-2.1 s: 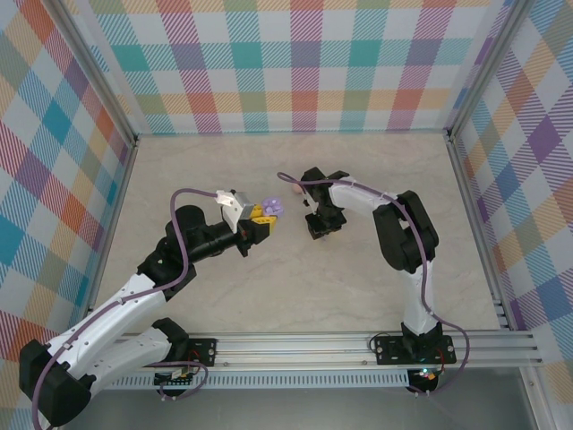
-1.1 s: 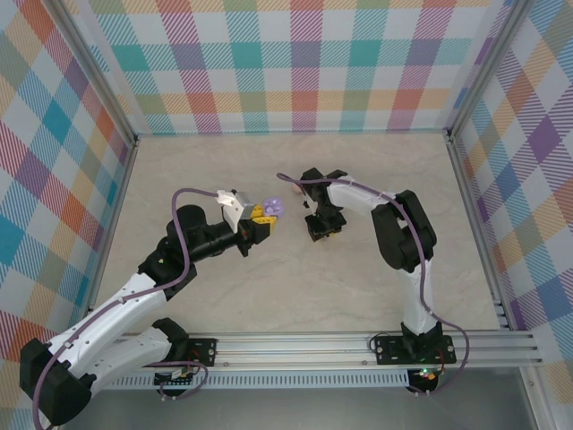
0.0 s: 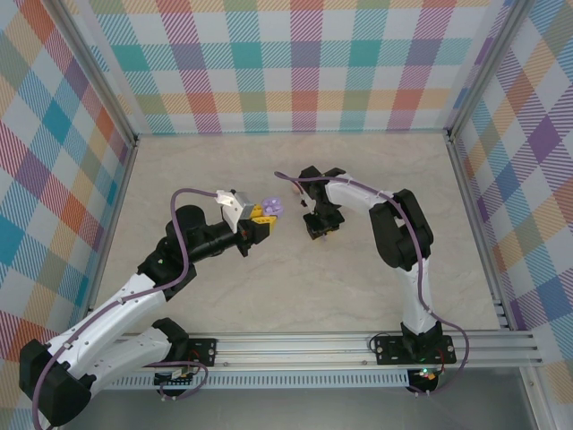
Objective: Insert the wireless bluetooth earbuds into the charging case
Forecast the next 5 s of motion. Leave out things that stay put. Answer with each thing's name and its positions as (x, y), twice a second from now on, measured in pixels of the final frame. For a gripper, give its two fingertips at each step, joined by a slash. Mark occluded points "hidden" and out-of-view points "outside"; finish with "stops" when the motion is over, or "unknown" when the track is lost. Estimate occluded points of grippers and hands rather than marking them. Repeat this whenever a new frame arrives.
purple charging case: (272, 207) (272, 207) (273, 207) (276, 206) (279, 202) (284, 199) (292, 200) (296, 203) stops
purple earbud: (324, 236) (325, 236) (327, 235) (328, 234) hidden (318, 192) (312, 195) (304, 199) (301, 201) stops
robot's left gripper: (270, 212)/(274, 217) (270, 212)/(274, 217) (270, 212)/(274, 217) (274, 212)/(278, 216) (277, 207)/(281, 210) (282, 203)/(285, 206) (290, 205)/(293, 209) (296, 209)/(298, 213) stops
robot's right gripper: (316, 237)/(325, 234) (318, 239)/(326, 235) (320, 237)/(325, 235) (327, 221)/(331, 222) (321, 196)/(324, 197) (322, 187)/(324, 187) (312, 191)/(314, 190) (306, 194)/(308, 192) (302, 197)/(304, 195) (301, 199)/(302, 197) (299, 201)/(301, 198)

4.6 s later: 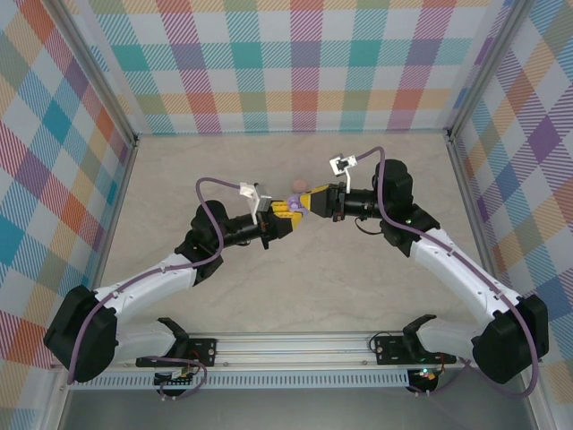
robot's right gripper: (301, 199)/(302, 197) (299, 200)/(301, 198) (298, 201)/(301, 198) (298, 202)/(301, 198) (297, 204)/(302, 198) (300, 200)/(309, 194) (311, 197)/(318, 194) (310, 198)/(315, 197) (306, 204)/(309, 202) (309, 205)/(312, 203) (311, 205)/(314, 202)

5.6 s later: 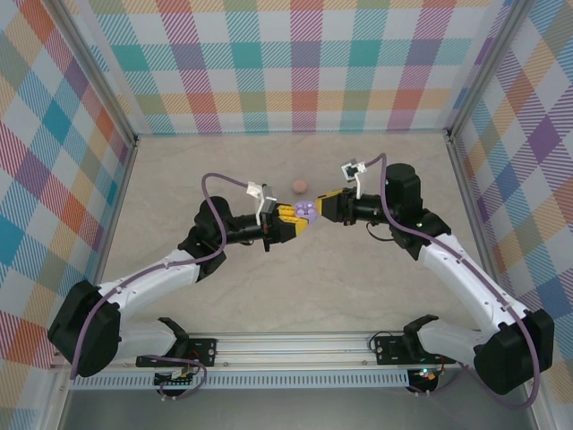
purple charging case: (305, 211) (305, 214) (305, 214) (307, 214) (304, 208) (295, 201) (294, 205) (298, 210) stops
robot's left gripper: (305, 217)/(306, 222) (304, 219)/(305, 223) (304, 220)/(305, 225) (308, 218)/(309, 223) (304, 210)/(306, 213) (288, 201)/(292, 201) (293, 212)/(297, 210) (298, 212)/(302, 211) (295, 217)/(302, 214) (287, 215)/(303, 210) (262, 201)/(282, 199)
robot's right gripper: (314, 203)/(318, 200) (313, 203)/(317, 201) (309, 205)/(311, 202) (311, 203)/(314, 199) (319, 198)/(326, 195) (329, 199)/(337, 197) (330, 201)/(339, 199) (330, 202)/(339, 200) (330, 202)/(339, 200) (331, 202)/(342, 199) (353, 202)/(367, 201)

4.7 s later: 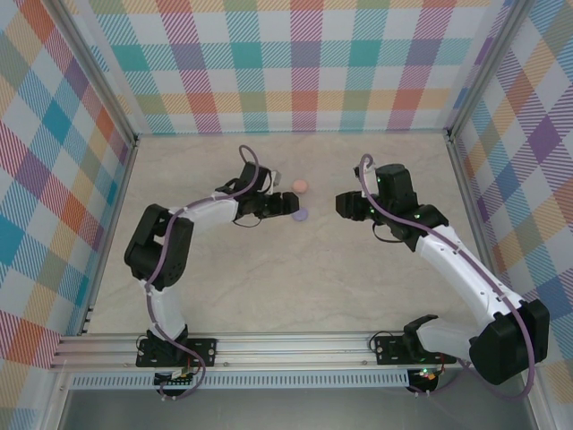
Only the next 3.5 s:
robot's left gripper: (278, 210)/(296, 206) (247, 203)/(270, 203) (210, 205)/(238, 205) (181, 212)/(213, 209) (180, 214)/(211, 211) (183, 216)/(213, 214) (187, 214)/(217, 213) (187, 214)/(217, 213)
robot's right gripper: (337, 200)/(349, 198) (365, 206)/(379, 205) (389, 203)/(406, 204) (412, 211)/(433, 216) (409, 211)/(434, 220) (397, 203)/(422, 209) (383, 208)/(412, 210) (380, 207)/(410, 209)

